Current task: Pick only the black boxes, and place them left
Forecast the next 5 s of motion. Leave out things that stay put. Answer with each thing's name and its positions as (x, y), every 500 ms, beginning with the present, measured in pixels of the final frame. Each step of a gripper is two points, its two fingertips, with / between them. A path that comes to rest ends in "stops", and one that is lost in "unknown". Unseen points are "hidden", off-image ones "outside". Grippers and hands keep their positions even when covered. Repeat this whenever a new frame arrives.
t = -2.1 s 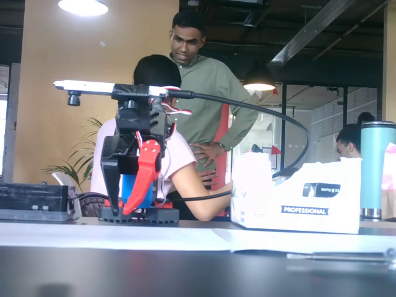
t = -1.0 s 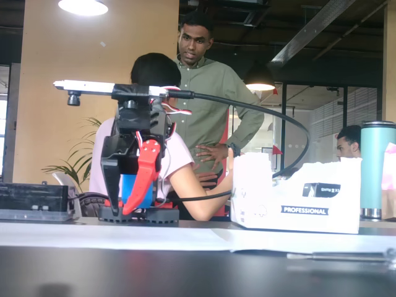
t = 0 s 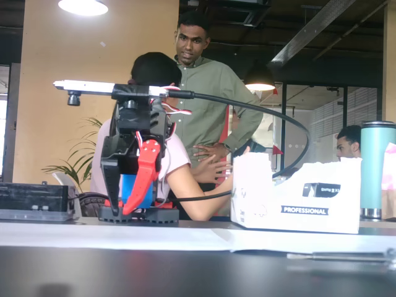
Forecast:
black and white box: hidden hidden hidden hidden hidden hidden (14, 197) (24, 198) (41, 198) (52, 199) (50, 199)
gripper: (120, 221)/(120, 221) (120, 221)/(120, 221) (120, 221)/(120, 221) (120, 221)/(120, 221) (135, 217)/(135, 217) (153, 182)/(197, 184) (138, 130)/(210, 148) (66, 107)/(148, 152) (33, 141)/(114, 172) (20, 155)/(104, 179) (36, 213)/(93, 223)

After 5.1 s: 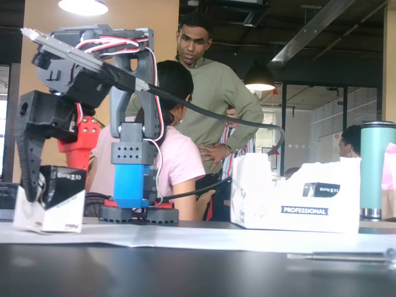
black and white box: (49, 199) (96, 157) (183, 133) (270, 110) (297, 127) (285, 172) (277, 199) stops
black and white box: hidden hidden hidden (2, 202) (9, 202) (22, 203) (44, 204) (83, 205) (115, 207) (144, 208) (175, 209)
black and white box: hidden hidden hidden hidden hidden hidden hidden hidden hidden (3, 196) (14, 197)
red cube: hidden hidden hidden hidden hidden hidden hidden (68, 218) (82, 218) (105, 219) (127, 220)
gripper: (35, 215)/(73, 222) (78, 179)/(110, 185) (216, 124)/(246, 126) (303, 120)/(327, 116) (271, 138)/(293, 136) (260, 131)/(310, 129) (221, 106)/(291, 111) (178, 115)/(272, 121) (115, 115)/(223, 130) (102, 189)/(214, 200) (153, 242)/(194, 244)

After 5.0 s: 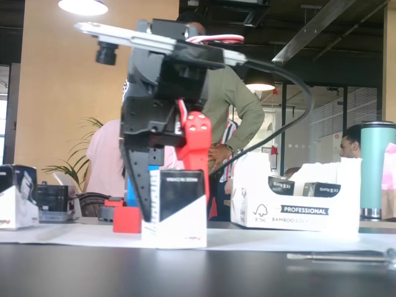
black and white box: (175, 209) (220, 121) (287, 97) (288, 113) hidden hidden hidden hidden hidden hidden hidden
black and white box: (14, 197) (38, 199) (61, 200) (82, 200) (101, 201) (123, 202) (149, 203) (170, 201) (189, 198) (213, 186) (254, 141)
red cube: (127, 220) (157, 220) (178, 221) (199, 222) (217, 223) (238, 223) (263, 224) (284, 225) (304, 226) (324, 227) (348, 227)
yellow cube: hidden hidden (7, 220) (19, 221) (41, 221) (66, 223) (97, 224) (122, 225) (145, 225) (170, 226) (198, 227)
gripper: (153, 242)/(194, 244) (200, 159)/(235, 161) (280, 123)/(309, 122) (289, 127)/(306, 126) (281, 145)/(311, 140) (262, 109)/(322, 99) (155, 131)/(236, 135) (141, 173)/(222, 178) (164, 215)/(224, 217) (201, 203)/(222, 204) (245, 133)/(265, 132)

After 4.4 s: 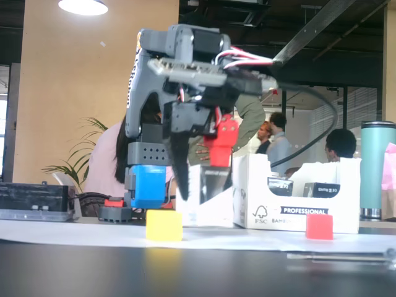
black and white box: (205, 196) (246, 150) (288, 104) (277, 145) (277, 175) (278, 179) stops
red cube: (319, 226) (343, 227) (367, 228) (384, 229) (393, 229) stops
yellow cube: (164, 226) (192, 227) (220, 228) (242, 229) (262, 229) (270, 230) stops
gripper: (190, 213)/(211, 214) (238, 144)/(259, 143) (284, 107)/(299, 104) (267, 153)/(279, 152) (282, 116)/(305, 113) (271, 40)/(277, 40) (146, 22)/(146, 22) (113, 111)/(113, 111) (95, 195)/(95, 195) (98, 220)/(98, 220) (122, 231)/(122, 231)

